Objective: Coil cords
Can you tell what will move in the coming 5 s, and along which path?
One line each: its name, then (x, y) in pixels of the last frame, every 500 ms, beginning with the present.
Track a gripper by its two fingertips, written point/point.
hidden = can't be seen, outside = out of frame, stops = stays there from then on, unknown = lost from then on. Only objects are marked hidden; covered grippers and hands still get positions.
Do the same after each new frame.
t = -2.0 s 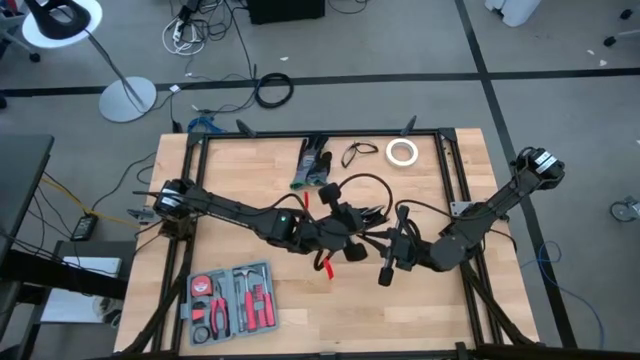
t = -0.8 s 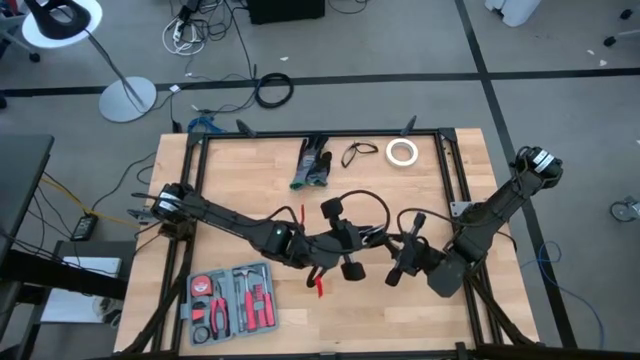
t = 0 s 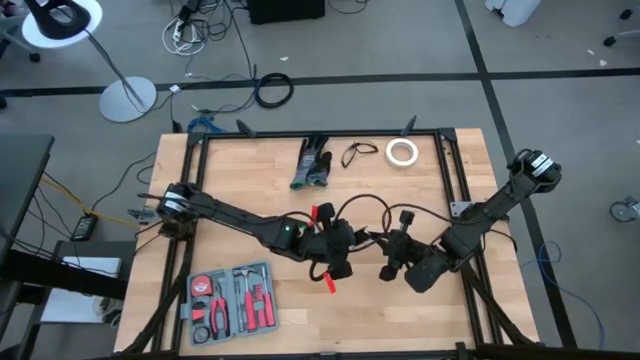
robot's left gripper: (351, 238)/(351, 238) (348, 243)/(348, 243) (350, 247)/(350, 247) (355, 250)/(355, 250) (365, 253)/(365, 253) (373, 253)/(373, 253) (372, 239)/(373, 246) (379, 245)/(378, 253) (381, 247)/(380, 255) (387, 244)/(385, 251) (390, 248)/(387, 255)
robot's right gripper: (369, 232)/(369, 232) (373, 239)/(374, 239) (380, 251)/(380, 250) (381, 262)/(382, 253) (396, 265)/(400, 249) (407, 248)/(413, 236) (404, 263)/(407, 250) (407, 250)/(410, 238) (417, 241)/(422, 232) stops

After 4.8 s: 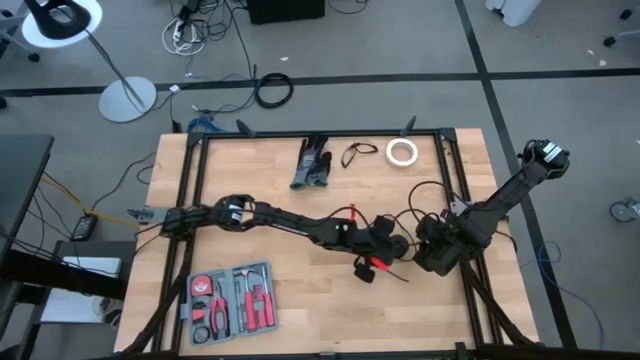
black cord spool: (397, 246) (397, 246) (397, 246) (398, 243) (397, 239) (386, 236) (382, 228) (380, 233) stops
robot's left gripper: (393, 249)/(390, 256) (391, 246)/(388, 253) (392, 242)/(389, 248) (393, 244)/(391, 248) (388, 239)/(388, 239) (385, 233)/(385, 233) (378, 222)/(378, 222) (374, 225)/(374, 225) (377, 233)/(377, 233) (379, 234)/(379, 234) (379, 228)/(379, 231)
robot's right gripper: (419, 242)/(423, 234) (420, 246)/(425, 239) (413, 251)/(417, 244) (406, 252)/(410, 245) (410, 250)/(413, 243) (416, 238)/(419, 232) (411, 239)/(412, 231) (405, 240)/(406, 230) (396, 239)/(396, 228) (390, 233)/(390, 225) (389, 226)/(389, 226)

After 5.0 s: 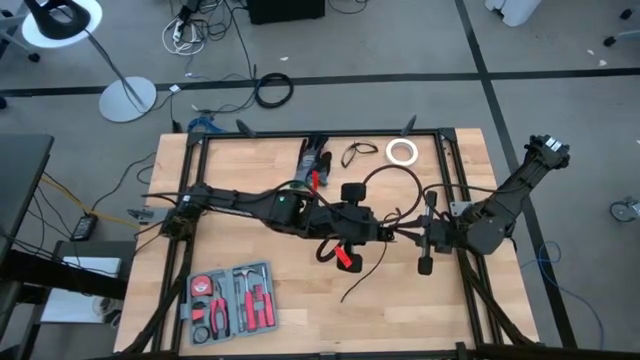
black cord spool: (384, 234) (382, 235) (383, 236) (392, 231) (404, 232) (405, 234) (403, 232) (396, 234) (386, 235) (379, 235) (375, 234)
robot's left gripper: (379, 228)/(379, 231) (371, 219)/(371, 227) (372, 219)/(372, 227) (375, 231)/(375, 239) (396, 282)/(396, 287) (394, 260)/(394, 265) (379, 235)/(379, 239) (377, 212)/(377, 217) (377, 221)/(376, 229) (376, 222)/(376, 229) (376, 228)/(376, 229)
robot's right gripper: (389, 226)/(389, 226) (389, 227)/(389, 227) (389, 228)/(389, 228) (400, 225)/(400, 225) (411, 226)/(411, 226) (411, 228)/(411, 228) (412, 226)/(412, 226) (402, 228)/(402, 228) (392, 228)/(392, 228) (386, 230)/(386, 230) (383, 232)/(383, 230)

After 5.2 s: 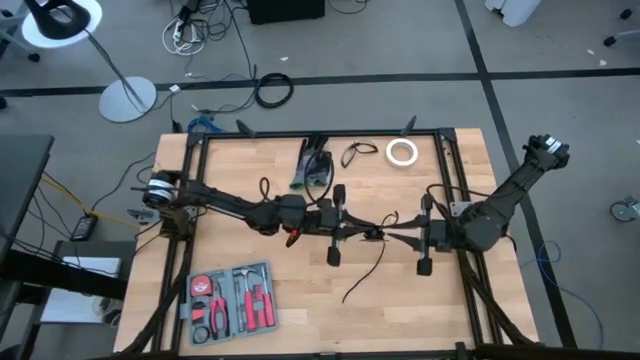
black cord spool: (373, 234) (367, 232) (368, 231) (366, 234) (366, 235) (366, 236) (365, 223) (365, 215) (363, 206) (358, 196) (352, 193)
robot's left gripper: (374, 226)/(374, 226) (367, 226)/(367, 226) (368, 226)/(368, 226) (367, 231)/(367, 231) (365, 230)/(365, 230) (365, 229)/(365, 229) (365, 224)/(365, 224) (362, 206)/(362, 206) (358, 199)/(358, 199) (357, 192)/(357, 192) (351, 185)/(351, 185)
robot's right gripper: (388, 235)/(388, 229) (399, 231)/(401, 223) (386, 218)/(388, 209) (382, 212)/(385, 205) (380, 216)/(383, 209) (385, 222)/(387, 215) (385, 218)/(385, 217) (375, 226)/(375, 226) (362, 224)/(362, 224) (342, 228)/(342, 228) (337, 237)/(337, 236)

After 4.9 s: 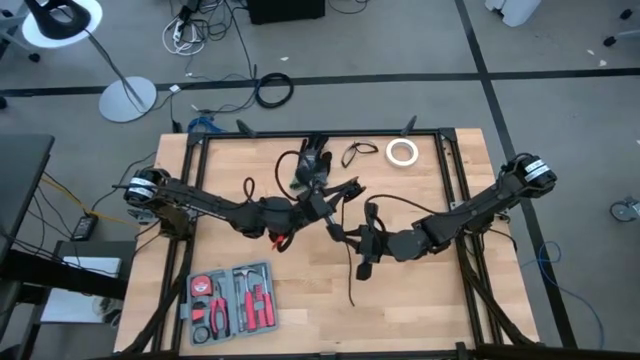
black cord spool: (352, 191) (353, 199) (353, 201) (353, 207) (354, 207) (354, 208) (356, 210) (359, 210) stops
robot's left gripper: (351, 184)/(351, 184) (354, 194)/(354, 194) (354, 196)/(354, 196) (356, 204)/(356, 204) (356, 202)/(356, 202) (355, 204)/(355, 204) (358, 207)/(358, 207) (361, 207)/(361, 207) (359, 200)/(359, 200) stops
robot's right gripper: (335, 236)/(335, 236) (347, 231)/(347, 231) (341, 226)/(341, 226) (339, 221)/(339, 221) (341, 226)/(341, 226) (359, 214)/(359, 214) (371, 209)/(371, 209) (366, 211)/(367, 205) (373, 217)/(375, 210) (378, 223)/(380, 216) (383, 230)/(385, 223)

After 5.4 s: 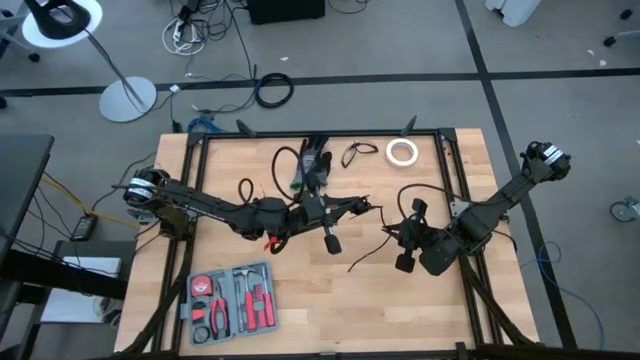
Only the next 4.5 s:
black cord spool: (360, 206) (361, 208) (361, 204) (366, 189) (365, 182) (365, 186) (366, 197) (363, 203) (362, 206) (360, 208)
robot's left gripper: (359, 200)/(359, 200) (360, 202)/(360, 202) (359, 198)/(359, 198) (361, 183)/(361, 183) (359, 166)/(359, 166) (363, 174)/(363, 174) (368, 192)/(368, 192) (367, 196)/(367, 196) stops
robot's right gripper: (384, 229)/(384, 227) (374, 226)/(374, 225) (362, 212)/(362, 211) (357, 206)/(357, 206) (354, 224)/(354, 224) (347, 228)/(347, 228) (346, 227)/(346, 226) (352, 227)/(352, 227) (355, 223)/(355, 223) (369, 214)/(369, 214)

